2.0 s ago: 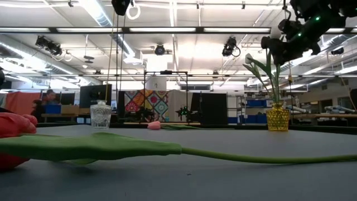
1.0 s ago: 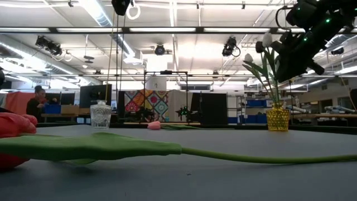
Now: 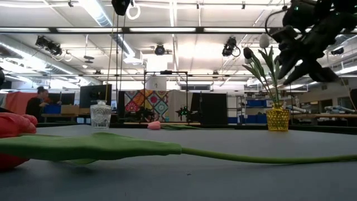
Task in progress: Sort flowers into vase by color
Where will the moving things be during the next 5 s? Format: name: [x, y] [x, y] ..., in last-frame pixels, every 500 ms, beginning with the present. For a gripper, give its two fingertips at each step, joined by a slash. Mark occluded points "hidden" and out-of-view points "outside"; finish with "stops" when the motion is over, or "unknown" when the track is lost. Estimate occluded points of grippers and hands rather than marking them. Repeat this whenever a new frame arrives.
robot's left gripper: outside outside outside outside outside outside [164, 10]/outside [160, 17]/[162, 8] outside outside [161, 30]/[161, 18]
robot's right gripper: [279, 79]/[285, 84] [259, 78]/[266, 85] [199, 62]/[203, 71] [161, 42]/[164, 52] [158, 18]/[161, 28] [172, 29]/[173, 37] [200, 54]/[203, 57] [220, 54]/[223, 57] [233, 50]/[236, 54] [236, 53]/[238, 57] [236, 52]/[238, 57]

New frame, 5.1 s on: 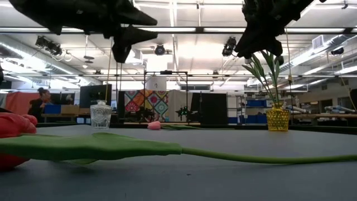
robot's left gripper: [158, 34]/[158, 22] [149, 48]/[150, 40] [148, 50]/[150, 42] [145, 59]/[147, 51] [146, 53]/[148, 44] [152, 58]/[153, 53] [149, 38]/[149, 37] [134, 5]/[134, 4] [122, 29]/[122, 28] [107, 34]/[106, 32] [110, 38]/[108, 31]
robot's right gripper: [236, 52]/[238, 57] [228, 71]/[231, 76] [223, 70]/[226, 75] [235, 75]/[238, 80] [242, 74]/[243, 78] [260, 64]/[260, 70] [218, 47]/[218, 48] [212, 46]/[213, 47] [199, 67]/[200, 68] [186, 92]/[188, 92] [176, 97]/[179, 95]

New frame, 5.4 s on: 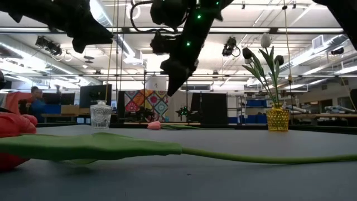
pink tulip: [184, 127] [184, 127] [184, 127] [184, 127] [184, 127] [184, 127] [185, 127] [180, 99] [169, 81] [163, 66] [161, 52]
robot's left gripper: [112, 41]/[113, 36] [111, 31]/[113, 26] [113, 37]/[116, 32] [116, 44]/[120, 38] [117, 45]/[120, 40] [117, 45]/[120, 40] [117, 45]/[120, 40] [119, 44]/[121, 38] [118, 44]/[119, 37] [119, 42]/[120, 36] [120, 40]/[122, 33]
robot's right gripper: [171, 95]/[174, 93] [171, 99]/[174, 97] [183, 117]/[185, 115] [188, 124]/[189, 122] [191, 123]/[191, 122] [197, 131]/[197, 130] [197, 130]/[197, 130] [185, 98]/[185, 98] [170, 81]/[170, 81] [163, 67]/[163, 67] [159, 50]/[159, 50]

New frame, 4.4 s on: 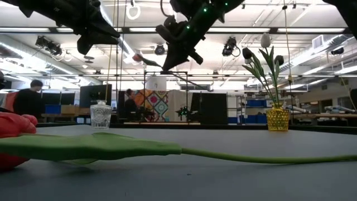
pink tulip: [164, 69] [161, 55] [157, 46] [150, 42] [143, 34] [139, 31] [132, 33] [122, 37] [119, 37] [117, 38] [116, 37]
robot's left gripper: [118, 43]/[120, 36] [120, 41]/[121, 34] [120, 41]/[123, 32] [120, 40]/[123, 30] [128, 25]/[129, 13] [137, 9]/[136, 2] [131, 5]/[130, 4] [125, 13]/[124, 12] [123, 20]/[123, 20] stops
robot's right gripper: [164, 69]/[164, 69] [160, 51]/[160, 51] [155, 42]/[155, 42] [148, 34]/[148, 34] [137, 19]/[137, 19] [134, 19]/[134, 19] [147, 14]/[150, 20] [205, 17]/[205, 22] [240, 28]/[240, 29] [250, 31]/[250, 31] [249, 31]/[249, 32]

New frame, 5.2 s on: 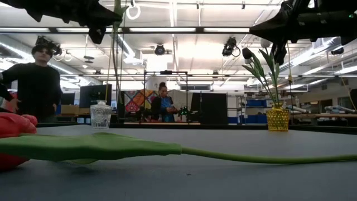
pink tulip: [115, 36] [90, 32] [90, 27] [92, 30] [108, 45] [105, 59] [102, 73] [98, 80] [94, 79] [88, 77] [87, 77]
robot's left gripper: [121, 19]/[121, 19] [102, 11]/[102, 10] [100, 2]/[100, 1] [100, 14]/[100, 14] [114, 32]/[114, 32] [113, 49]/[113, 49] [104, 66]/[106, 64] [98, 69]/[105, 64] [92, 56]/[99, 50] [94, 37]/[100, 32] [102, 5]/outside

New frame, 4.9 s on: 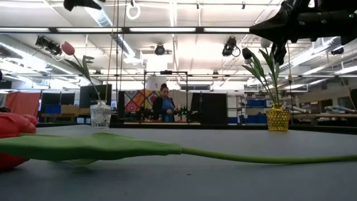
red tulip: [139, 149] [139, 149] [139, 149] [139, 149] [139, 149] [150, 145] [160, 142] [170, 138] [187, 18] hidden hidden
robot's left gripper: [101, 9]/[104, 2] outside [154, 1]/outside [154, 15]/[157, 1] [125, 41]/[125, 26] [75, 35]/[61, 14] [59, 23]/outside [70, 24]/[60, 0] outside outside outside
robot's right gripper: [249, 31]/[249, 32] [249, 31]/[249, 32] [248, 31]/[248, 32] [242, 37]/[242, 38] [210, 61]/[210, 61] [156, 53]/[159, 59] [166, 155]/[175, 159] [182, 146]/[183, 147] [146, 19]/[147, 20] outside outside

